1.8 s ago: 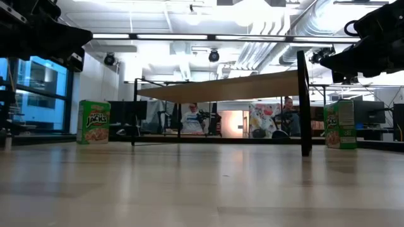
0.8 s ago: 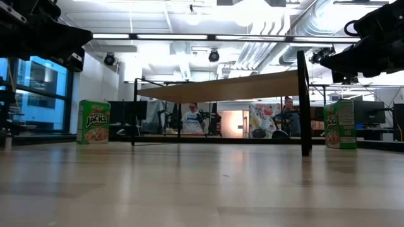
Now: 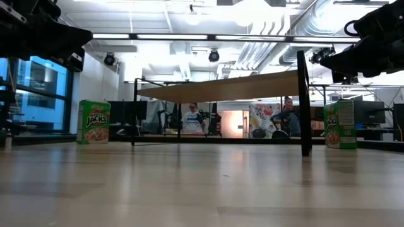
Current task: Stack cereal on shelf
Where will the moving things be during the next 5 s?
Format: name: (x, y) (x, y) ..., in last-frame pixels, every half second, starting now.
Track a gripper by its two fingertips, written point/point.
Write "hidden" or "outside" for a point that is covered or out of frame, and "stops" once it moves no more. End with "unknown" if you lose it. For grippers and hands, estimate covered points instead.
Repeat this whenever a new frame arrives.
robot's left gripper: (91, 35)/(91, 35) (91, 35)/(91, 35) (91, 35)/(91, 35) (91, 35)/(91, 35) (91, 35)/(91, 35) (91, 29)/(91, 29) (114, 35)/(114, 35) (98, 64)/(105, 66) (88, 86)/(100, 90) (93, 102)/(104, 105) (90, 107)/(101, 109)

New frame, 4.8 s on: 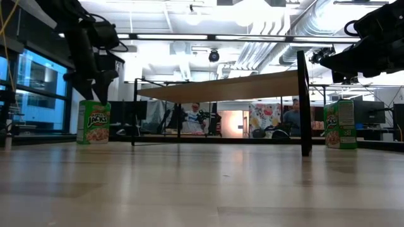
green Apple Jacks cereal box: (93, 122) (93, 122) (93, 122) (117, 73) (158, 52) (183, 45) (192, 58) (189, 70) (185, 73) (183, 75) (183, 76)
robot's left gripper: (92, 104)/(104, 106) (89, 115)/(99, 117) (90, 116)/(96, 118) (115, 68)/(120, 68) (158, 44)/(161, 43) (180, 33)/(180, 33) (190, 64)/(190, 65) (187, 67)/(188, 68) (183, 69)/(184, 70) (182, 61)/(182, 63) (179, 35)/(183, 33)

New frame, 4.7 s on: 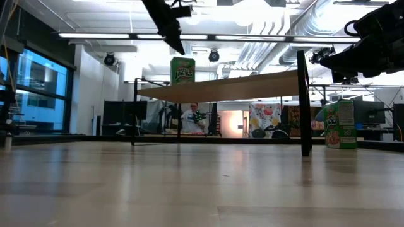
robot's left gripper: (182, 53)/(183, 55) (178, 36)/(180, 33) (176, 64)/(176, 64) (172, 69)/(172, 69) (165, 73)/(165, 73) (161, 58)/(161, 58) (147, 31)/(147, 31) (145, 44)/(145, 44) stops
robot's right gripper: (321, 64)/(321, 64) (321, 64)/(321, 64) (321, 64)/(321, 64) (321, 64)/(321, 64) (321, 64)/(321, 64) (321, 64)/(321, 64) (321, 64)/(321, 64) outside (312, 36)/(319, 39) (315, 89)/(337, 90) (321, 107)/(345, 106)

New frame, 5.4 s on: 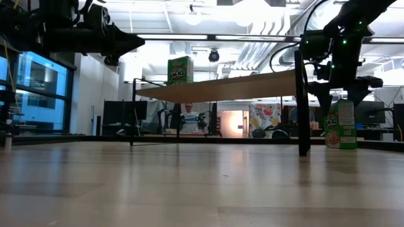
green Apple Jacks cereal box: (340, 124) (340, 122) (297, 41) (242, 40) (209, 50) (194, 57) (181, 60) (182, 65) stops
robot's right gripper: (325, 116)/(346, 114) (334, 110)/(340, 110) (293, 33)/(295, 34) (241, 29)/(243, 31) (206, 38)/(208, 40) (193, 43)/(196, 45) (179, 46)/(185, 50) (178, 42)/(185, 46) (210, 31)/(214, 35) (199, 64)/(199, 64) (189, 68)/(189, 68)

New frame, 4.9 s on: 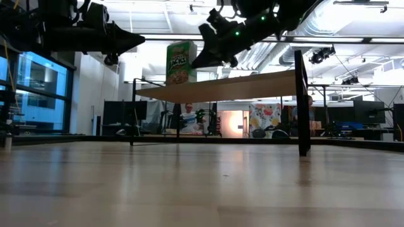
green Apple Jacks cereal box: (182, 65) (173, 66) (172, 66) (171, 66) (169, 67) stops
robot's right gripper: (190, 66)/(190, 66) (185, 72)/(185, 72) (182, 67)/(182, 67) (182, 62)/(182, 62) (179, 69)/(179, 69) (198, 63)/(198, 63) (238, 22)/(239, 24) outside/(299, 22) outside outside outside

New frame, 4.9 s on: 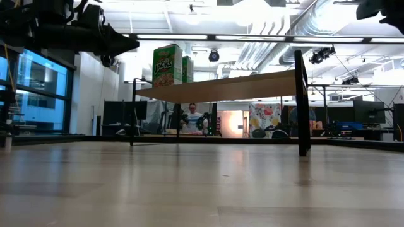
yellow Corn Pops cereal box: hidden hidden hidden hidden (402, 67) (361, 65) (293, 61) (225, 58) (210, 60) (207, 65) (206, 69)
robot's right gripper: outside outside outside outside outside outside outside (208, 50)/(212, 52) (207, 61)/(210, 62) (206, 66)/(210, 67) (202, 64)/(209, 65)

